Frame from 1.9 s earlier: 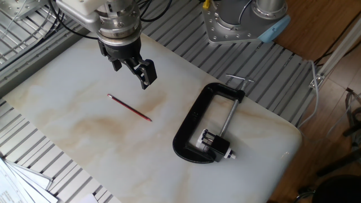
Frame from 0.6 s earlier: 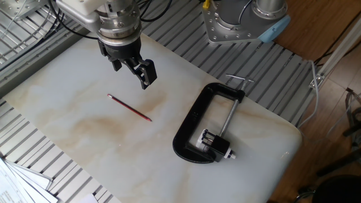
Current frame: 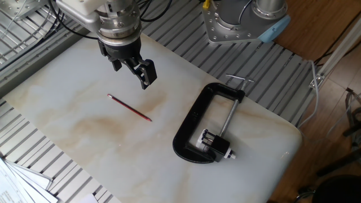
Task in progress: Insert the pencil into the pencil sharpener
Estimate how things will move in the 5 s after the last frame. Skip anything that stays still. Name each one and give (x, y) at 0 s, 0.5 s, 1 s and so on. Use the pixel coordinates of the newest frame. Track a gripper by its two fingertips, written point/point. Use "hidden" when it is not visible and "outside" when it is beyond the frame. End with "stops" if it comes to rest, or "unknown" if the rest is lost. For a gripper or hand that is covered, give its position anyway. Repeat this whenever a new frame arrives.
gripper: (144, 85)/(119, 68) (144, 85)/(119, 68) (138, 80)/(137, 80) (144, 80)/(144, 80) (146, 80)/(145, 80) (145, 79)/(145, 79) (141, 83)/(136, 81) (141, 88)/(124, 91) (137, 89)/(116, 98) (127, 94)/(110, 105) (116, 100)/(103, 110)

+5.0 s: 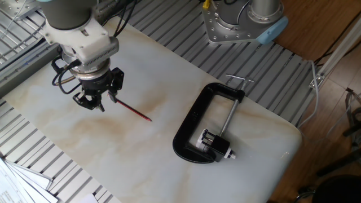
red pencil: (130, 108) (130, 108) (130, 108) (130, 108) (130, 108) (130, 108) (130, 108) (130, 108) (130, 108) (130, 106) (131, 96)
gripper: (114, 101)/(102, 109) (118, 102)/(106, 112) (124, 101)/(113, 110) (130, 96)/(120, 104) (129, 98)/(120, 107) (126, 101)/(118, 109) (129, 101)/(122, 108) (129, 103)/(123, 109) (130, 105)/(125, 110) (128, 105)/(128, 105) (130, 96)/(130, 96)

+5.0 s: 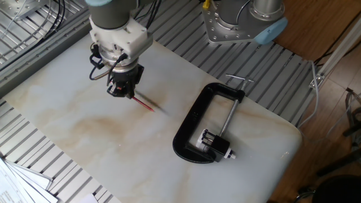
red pencil: (131, 96) (147, 101) (153, 105) (159, 109) (167, 114) (172, 119) (176, 121) (179, 125) (183, 127) stops
gripper: (130, 96)/(130, 96) (145, 100)/(144, 100) (150, 100)/(150, 101) (158, 107)/(158, 107) (165, 113)/(165, 113) (169, 116)/(169, 117) (174, 119)/(174, 119) (176, 121)/(176, 121) (180, 124)/(180, 125) stops

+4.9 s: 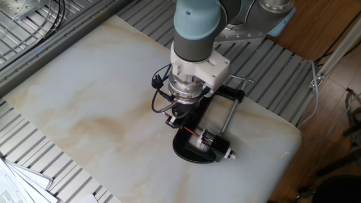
gripper: (183, 125)/(182, 125) (183, 124)/(183, 125) (187, 126)/(187, 127) (190, 127)/(190, 128) (187, 127)/(187, 127) (185, 126)/(185, 127) (187, 127)/(186, 127) (188, 127)/(187, 127) (195, 122)/(182, 137) (193, 118)/(178, 136) (182, 120)/(182, 120)

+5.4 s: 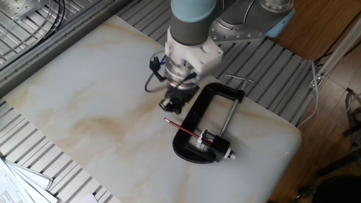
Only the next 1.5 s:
gripper: (178, 111)/(178, 111) (172, 99)/(171, 99) (167, 97)/(167, 97) (163, 95)/(163, 95)

